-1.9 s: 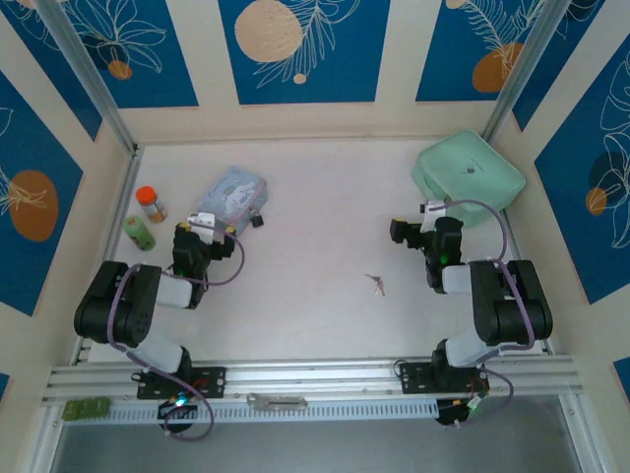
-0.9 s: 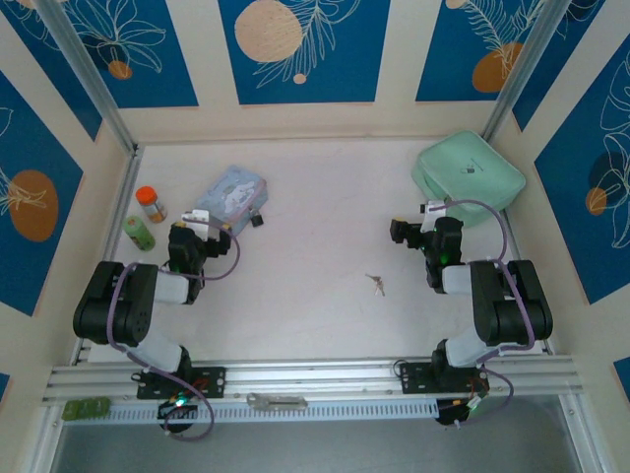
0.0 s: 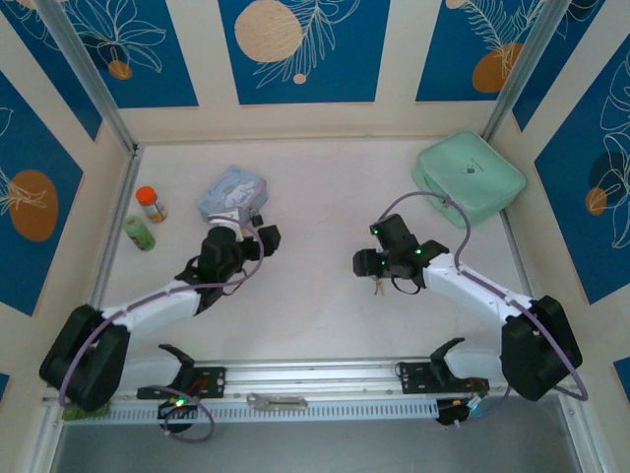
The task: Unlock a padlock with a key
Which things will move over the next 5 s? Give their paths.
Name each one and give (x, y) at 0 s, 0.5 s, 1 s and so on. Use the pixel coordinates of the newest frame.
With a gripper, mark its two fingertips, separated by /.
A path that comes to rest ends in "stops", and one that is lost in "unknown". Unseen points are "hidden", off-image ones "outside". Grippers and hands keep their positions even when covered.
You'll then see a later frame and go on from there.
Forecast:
bunch of small keys: (377, 284) (377, 284) (376, 282) (375, 281) (359, 269) (360, 273) hidden (359, 276) (360, 277) stops
left gripper: (241, 229)/(267, 228) (263, 226)/(287, 225) (271, 222)/(295, 223) (302, 227)/(309, 231) (334, 236)/(321, 244) (331, 233)/(317, 241) (326, 230)/(313, 238) (322, 227)/(309, 236) (323, 229)/(310, 237) (329, 232)/(316, 241) (330, 232)/(317, 241)
right gripper: (365, 262)/(384, 240) (372, 277)/(379, 260) (374, 280)/(377, 270) (371, 274)/(374, 270) (363, 269)/(366, 264) (364, 272)/(368, 264) (363, 274)/(366, 264) (356, 273)/(358, 268) (362, 272)/(364, 266) (362, 273)/(365, 265) (362, 278)/(366, 268)

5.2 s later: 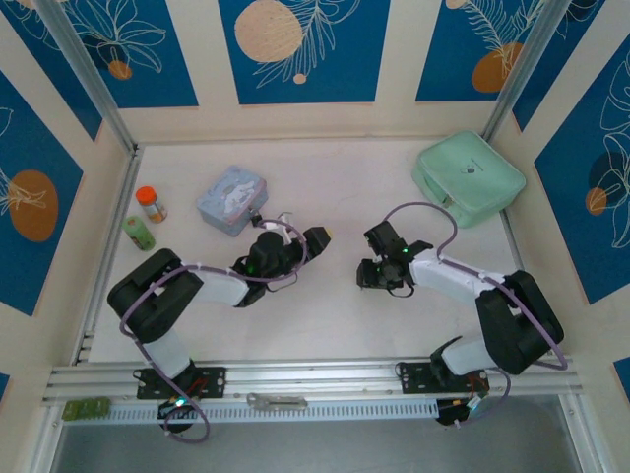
bunch of small keys: (364, 282) hidden hidden (356, 264) (355, 259) (351, 254) (349, 254) (345, 251) (342, 247) stops
left gripper: (330, 232)/(317, 240) (328, 229)/(315, 237) (327, 229)/(314, 237) (330, 230)/(317, 239) (343, 235)/(330, 244) (352, 240)/(341, 246) (352, 240)/(344, 245) (343, 236)/(339, 239) (342, 236)/(340, 239) (338, 227)/(333, 234) (335, 219)/(327, 229)
right gripper: (363, 281)/(367, 270) (364, 281)/(365, 276) (362, 273)/(362, 268) (360, 265)/(360, 261) (357, 261)/(357, 257) (354, 255)/(354, 251) (353, 254)/(353, 250) (352, 250)/(353, 245) (346, 246)/(346, 243) (344, 248)/(344, 245) (341, 249)/(341, 246)

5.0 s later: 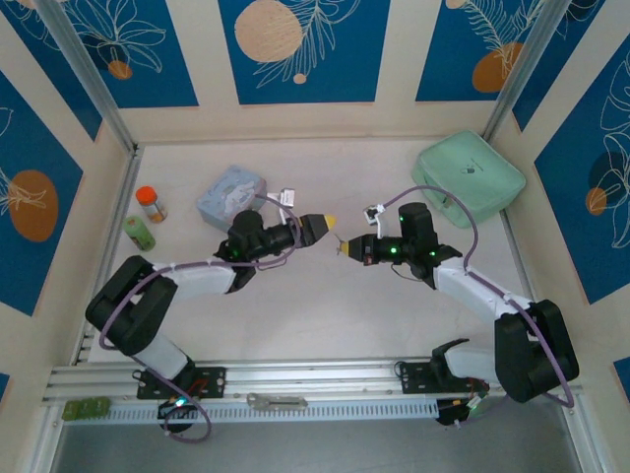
bunch of small keys: (340, 244) (340, 235) (336, 234) (334, 234) hidden (336, 231) (336, 232) (336, 233) (337, 233) (341, 235) (341, 239)
left gripper: (335, 219)/(327, 229) (336, 219)/(320, 238) (335, 218)/(320, 242) (331, 222)/(324, 238) (331, 223)/(329, 229) (336, 216)/(335, 221) (337, 217)/(336, 221) (339, 216)/(338, 220) (342, 216)/(340, 220) (316, 207)/(305, 217) (280, 218)/(269, 228)
right gripper: (341, 249)/(341, 246) (342, 237)/(343, 234) (337, 236)/(339, 233) (331, 237)/(334, 234) (337, 233)/(346, 227) (356, 222)/(373, 211) (345, 228)/(349, 222) (340, 230)/(342, 226) (338, 231)/(338, 227) (341, 236)/(341, 233) (341, 240)/(341, 237)

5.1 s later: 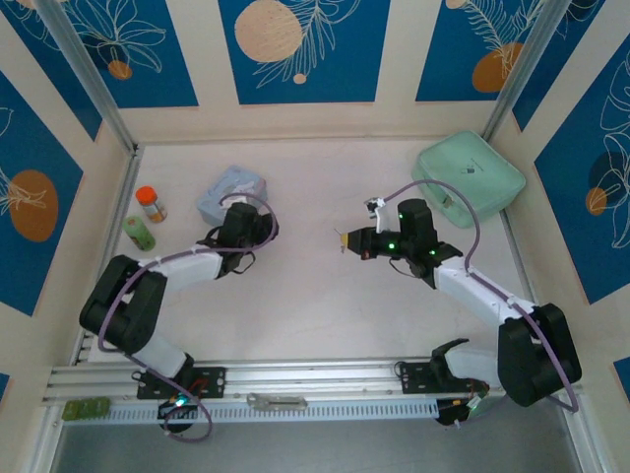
bunch of small keys: (342, 240) (341, 242) (341, 242) (340, 243) (340, 243) (339, 243) (336, 239) (336, 239) (335, 245) (334, 251) (332, 249)
light blue tin box: (232, 200) (231, 194) (230, 189) (231, 186) (243, 189) (268, 205) (271, 206) (273, 203) (281, 203) (291, 205) (301, 215)
small black padlock: hidden hidden hidden hidden hidden (283, 233) hidden hidden hidden (302, 234) (302, 244)
left gripper: (273, 221)/(262, 231) (262, 213)/(260, 226) (263, 206)/(262, 217) (262, 205)/(261, 212) (269, 212)/(268, 219) (284, 232)/(283, 239) (283, 230)/(282, 243) (281, 222)/(289, 236) (288, 224)/(293, 234) (298, 228)/(299, 234) (302, 237)/(300, 245)
right gripper: (341, 240)/(341, 237) (340, 244)/(340, 240) (340, 244)/(340, 240) (340, 244)/(340, 240) (339, 244)/(339, 240) (338, 244)/(338, 240) (335, 241)/(335, 237) (335, 241)/(335, 237) (334, 245)/(334, 242) (333, 250)/(333, 247) (331, 249)/(331, 246)

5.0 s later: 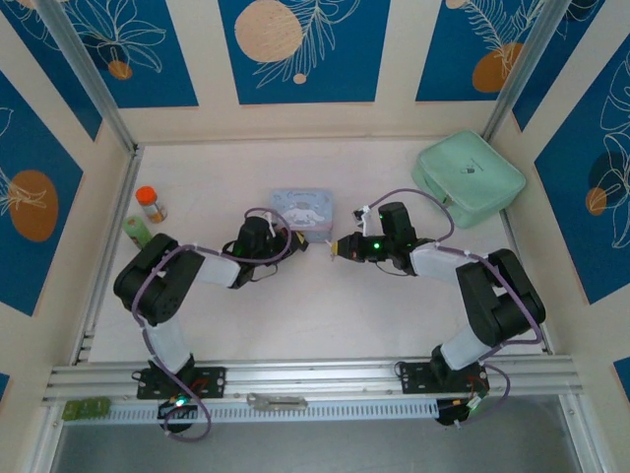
bunch of small keys: (332, 249) (334, 249) (335, 249) (336, 248) (337, 249) (339, 253) (340, 257) (342, 254) (345, 248) stops
light blue tin box: (301, 215) (299, 217) (299, 217) (299, 217) (302, 217) (308, 217) (314, 218) (318, 218) stops
small black padlock: (302, 244) (300, 247) hidden hidden hidden hidden (324, 236) stops
left gripper: (302, 237)/(300, 245) (297, 238)/(297, 252) (298, 240)/(300, 253) (299, 242)/(303, 254) (303, 241)/(308, 252) (313, 239)/(314, 247) (322, 236)/(320, 242) (326, 236)/(322, 241) stops
right gripper: (331, 249)/(331, 246) (334, 249)/(334, 246) (335, 249)/(335, 246) (336, 249)/(336, 245) (337, 250)/(337, 246) (339, 254)/(339, 250) (340, 258)/(340, 254) (342, 255)/(342, 251) (345, 250)/(345, 246) stops

